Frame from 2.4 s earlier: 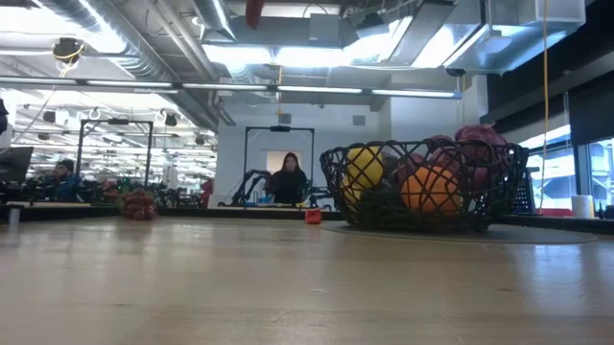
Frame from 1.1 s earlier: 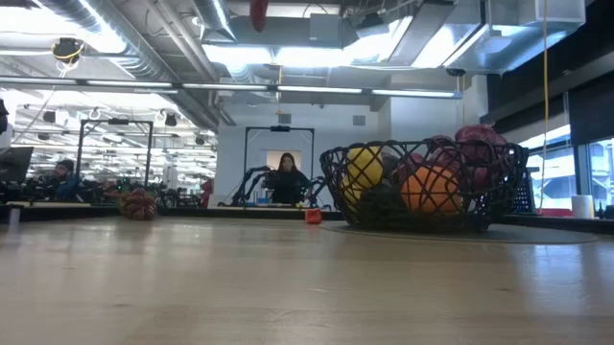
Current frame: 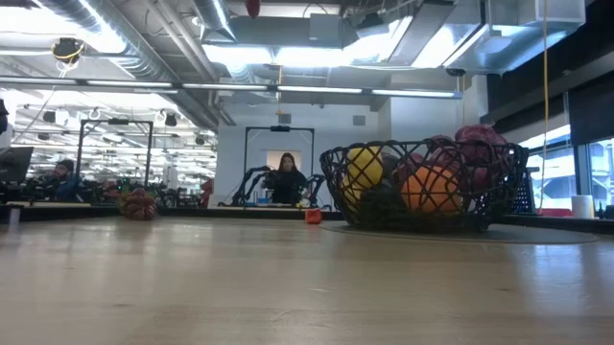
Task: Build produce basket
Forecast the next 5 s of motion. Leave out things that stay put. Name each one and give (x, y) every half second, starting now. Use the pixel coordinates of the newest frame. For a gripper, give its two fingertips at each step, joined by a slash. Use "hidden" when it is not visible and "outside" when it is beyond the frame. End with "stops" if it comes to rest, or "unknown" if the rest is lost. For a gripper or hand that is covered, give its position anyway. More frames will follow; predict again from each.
red chili pepper: (253, 3) (252, 5) (253, 4) (277, 10) (368, 17) (448, 50) (454, 105) (447, 149) (445, 157) (447, 166) (447, 168)
robot's right gripper: outside outside outside outside outside (431, 32)/(434, 37) (435, 93)/(438, 97) (436, 140)/(437, 140) (433, 144)/(435, 145) (421, 98)/(421, 104) (389, 28)/(393, 37)

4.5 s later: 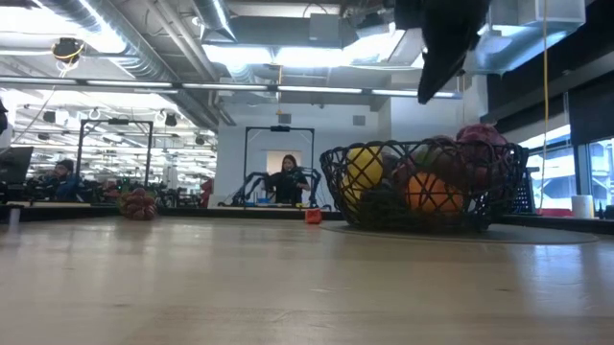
robot's left gripper: outside outside (278, 90)/(286, 81) (290, 158)/(299, 151) (301, 186)/(310, 180) (313, 181)/(320, 174) (303, 169)/(303, 167) (307, 179)/(300, 183) (299, 180)/(294, 181) (314, 186)/(306, 191) (316, 200)/(307, 206)
robot's right gripper: (421, 98)/(421, 104) (389, 28)/(393, 37) outside outside outside outside outside outside outside (353, 4)/(360, 16) (351, 6)/(359, 18)

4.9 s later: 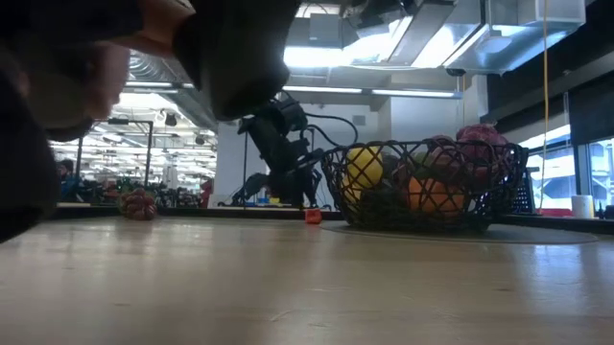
red chili pepper: (447, 168) (447, 168) (447, 168) (447, 168) (447, 168) (452, 169) (474, 174) stops
orange carrot: (313, 216) (313, 216) (313, 216) (313, 216) (313, 216) (313, 216) (313, 216) (313, 216) (309, 215) (306, 215) (308, 202)
black wire basket: (424, 186) (424, 186) (424, 186) (424, 186) (424, 186) (428, 186) (448, 186) stops
robot's left gripper: (315, 201)/(306, 206) (308, 190)/(301, 194) (288, 131)/(285, 127) (268, 82)/(264, 76) stops
robot's right gripper: (351, 6)/(359, 18) (351, 12)/(359, 23) (336, 48)/(343, 56) (294, 126)/(303, 130) (295, 182)/(309, 183) (305, 196)/(319, 199) (311, 200)/(326, 203) (301, 203)/(317, 209) (298, 210)/(314, 219) (301, 211)/(306, 214) (306, 199)/(307, 199)

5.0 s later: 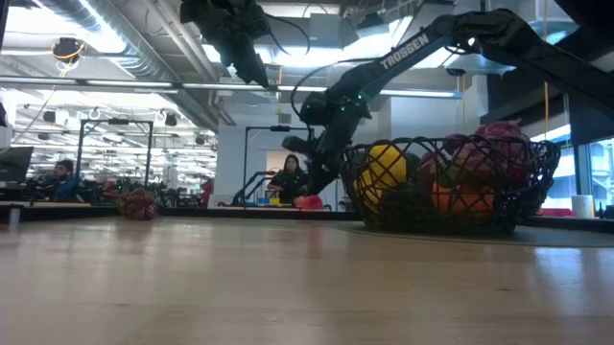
orange carrot: (308, 202) (332, 163) (356, 125) (357, 117) (363, 83) (412, 126) (410, 157) (409, 162) stops
robot's left gripper: (269, 81)/(264, 76) (269, 81)/(264, 76) (268, 82)/(264, 76) (269, 81)/(264, 76) (269, 81)/(264, 76) (269, 81)/(264, 76) (269, 81)/(264, 76) (269, 81)/(264, 76) (269, 81)/(264, 76) (227, 108)/(229, 101) (170, 143)/(177, 141)
robot's right gripper: (306, 199)/(307, 199) (318, 154)/(318, 154) (351, 122)/(351, 122) (358, 112)/(358, 112) (364, 81)/(364, 81) (411, 125)/(411, 125) (409, 156)/(409, 156) (403, 158)/(402, 158) (407, 158)/(404, 156) (385, 109)/(384, 109) (362, 65)/(361, 67)

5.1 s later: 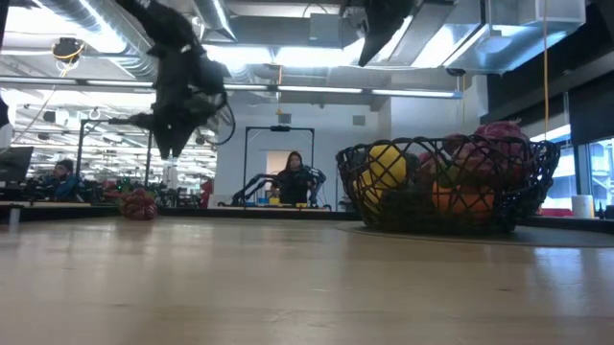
robot's left gripper: (168, 154)/(177, 152) (153, 168)/(164, 169) (149, 179)/(158, 181) (144, 177)/(150, 180) (137, 184)/(142, 187) (146, 184)/(151, 187) (137, 196)/(140, 201) (130, 192)/(133, 196) (126, 193)/(126, 193) (146, 178)/(146, 178) (173, 151)/(173, 151)
robot's right gripper: (361, 63)/(360, 65) (355, 54)/(353, 57) (357, 55)/(355, 58) (357, 55)/(355, 58) (356, 48)/(353, 52) (356, 48)/(353, 52) (356, 48)/(353, 52) (356, 48)/(352, 52) (355, 43)/(351, 48) (364, 33)/(361, 37) (378, 8)/(375, 13)

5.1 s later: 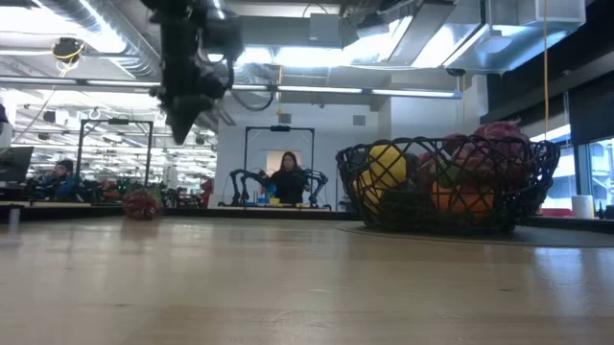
bunch of red grapes: (142, 204) (142, 204) (142, 204) (142, 204) (142, 204) (142, 204) (142, 204) (142, 204) (142, 204) (142, 204) (163, 193)
robot's left gripper: (178, 145)/(178, 145) (198, 113)/(198, 113) (187, 120)/(190, 121) (171, 159)/(176, 162) (160, 178)/(163, 182) (157, 183)/(161, 186) (155, 184)/(159, 187) (156, 186)/(160, 188) (155, 185)/(158, 189) (154, 193)/(154, 194) (169, 178)/(169, 178)
robot's right gripper: (381, 6)/(378, 10) (389, 2)/(387, 7) (391, 3)/(387, 8) (391, 3)/(387, 8) (391, 3)/(387, 8) (390, 3)/(387, 8) (390, 3)/(387, 8) (390, 4)/(387, 8) (390, 4)/(387, 8) (388, 3)/(385, 7) outside/(389, 4)

